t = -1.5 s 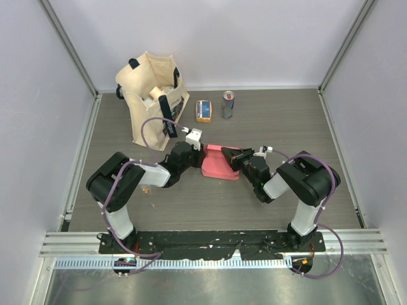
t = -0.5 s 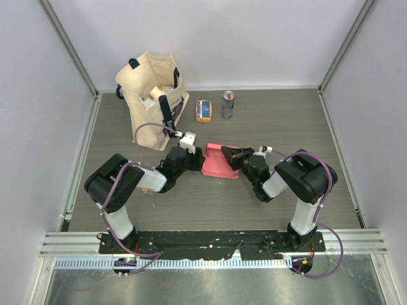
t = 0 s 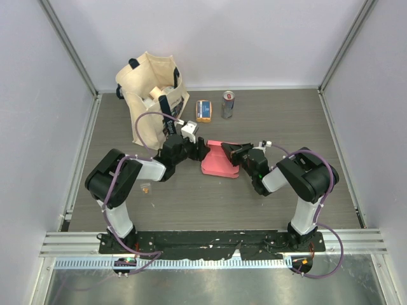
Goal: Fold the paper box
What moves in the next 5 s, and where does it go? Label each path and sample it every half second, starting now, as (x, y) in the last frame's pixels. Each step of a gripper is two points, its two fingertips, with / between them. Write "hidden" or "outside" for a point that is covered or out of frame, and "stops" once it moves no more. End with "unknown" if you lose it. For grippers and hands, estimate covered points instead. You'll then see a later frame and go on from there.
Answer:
robot's left gripper: (200, 144)/(210, 148) (205, 147)/(210, 150) (207, 146)/(208, 146) (206, 145)/(207, 145) (202, 146)/(203, 146) (197, 149)/(203, 150) (189, 158)/(200, 161) (196, 149)/(204, 151) (201, 149)/(202, 149) (201, 149)/(201, 149) (190, 156)/(201, 157)

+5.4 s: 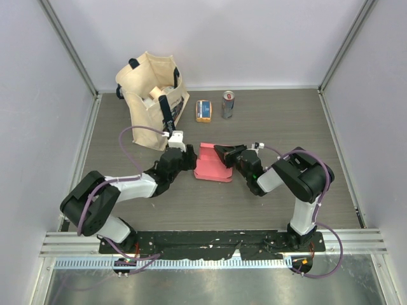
robot's left gripper: (185, 155)/(196, 155) (191, 155)/(202, 156) (191, 155)/(201, 157) (193, 154)/(201, 156) (198, 149)/(202, 150) stops
robot's right gripper: (215, 146)/(215, 147) (215, 147)/(217, 154) (220, 155)/(228, 161) (241, 153)/(250, 155) (235, 149)/(245, 151) (225, 149)/(233, 152) (221, 149)/(230, 152) (222, 148)/(225, 150) (224, 148)/(226, 151) (230, 157)/(231, 157) (234, 162)/(234, 163)

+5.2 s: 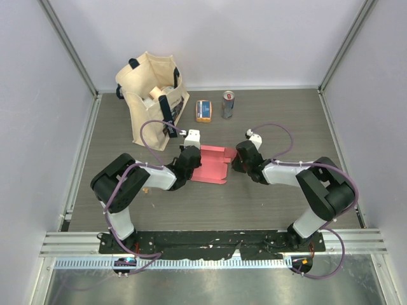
robot's right gripper: (234, 163)/(234, 163) (225, 158)/(226, 158) (223, 158)/(223, 158) (235, 159)/(240, 159) (232, 157)/(237, 154) (228, 158)/(228, 158) (219, 157)/(220, 157) (217, 161)/(225, 160) (239, 148)/(248, 148) (222, 158)/(229, 155) (223, 153)/(225, 152)

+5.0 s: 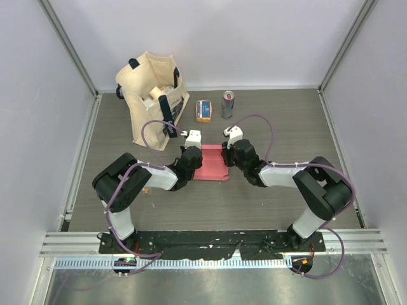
robot's left gripper: (195, 151)/(196, 151) (195, 151)/(196, 151) (196, 151)/(197, 151) (196, 151)/(197, 151) (197, 151)/(198, 151) (198, 152)/(199, 152) (194, 155)/(203, 156) (187, 158)/(202, 158) (178, 173)/(191, 168) (192, 188)/(199, 178) (201, 184)/(206, 176)
robot's right gripper: (222, 153)/(225, 152) (225, 150)/(225, 150) (226, 152)/(226, 152) (220, 156)/(231, 154) (221, 164)/(236, 159) (228, 158)/(239, 156) (223, 155)/(235, 152) (223, 160)/(236, 156) (223, 154)/(230, 153) (228, 152)/(229, 152) (227, 150)/(236, 149)

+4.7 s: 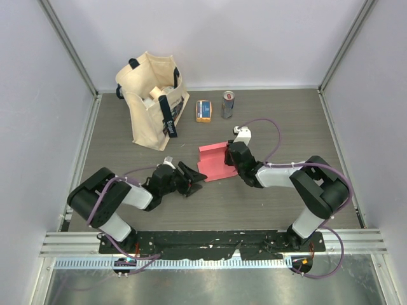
pink paper box: (217, 162) (217, 162) (214, 158) (215, 152) (214, 148) (212, 151) (198, 167) (198, 179) (203, 180) stops
robot's left gripper: (201, 185)/(206, 176) (196, 182)/(202, 175) (192, 182)/(199, 175) (199, 172)/(207, 165) (203, 161)/(210, 158) (201, 159)/(201, 159) (183, 164)/(183, 164) (193, 166)/(193, 167) (201, 150)/(205, 163) (119, 157)/(143, 152) (139, 194)/(150, 187)
robot's right gripper: (227, 151)/(230, 151) (223, 151)/(233, 150) (225, 148)/(226, 147) (231, 148)/(232, 149) (229, 154)/(230, 155) (227, 156)/(228, 158) (218, 174)/(233, 169) (231, 168)/(246, 167) (237, 173)/(252, 173) stops

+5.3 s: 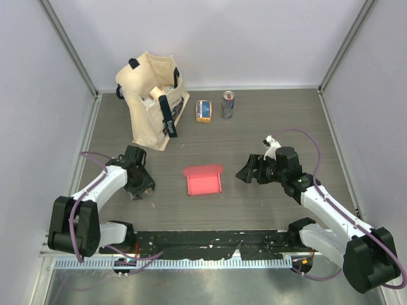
pink paper box: (203, 180) (203, 180) (203, 180) (203, 180) (204, 180) (205, 180) (206, 181) (205, 181) (206, 180) (206, 176) (207, 159)
small clear bag with orange part: (146, 189) (146, 187) hidden hidden (208, 181) (209, 181) (210, 181) (210, 181) (210, 183) (209, 182) (211, 163)
robot's left gripper: (142, 197)/(152, 189) (145, 189)/(147, 188) (174, 181)/(174, 181) (198, 181)/(209, 182) (175, 173)/(191, 177) (180, 168)/(193, 171) (183, 170)/(195, 173) (185, 173)/(194, 175) (185, 174)/(192, 176) (191, 173)/(191, 173) (192, 150)/(192, 150)
robot's right gripper: (237, 175)/(251, 175) (237, 176)/(251, 177) (236, 176)/(250, 176) (235, 175)/(249, 175) (219, 176)/(229, 170) (219, 168)/(224, 164) (219, 166)/(229, 160) (216, 169)/(222, 162) (218, 165)/(221, 162) (220, 163)/(220, 163) (223, 148)/(224, 148)

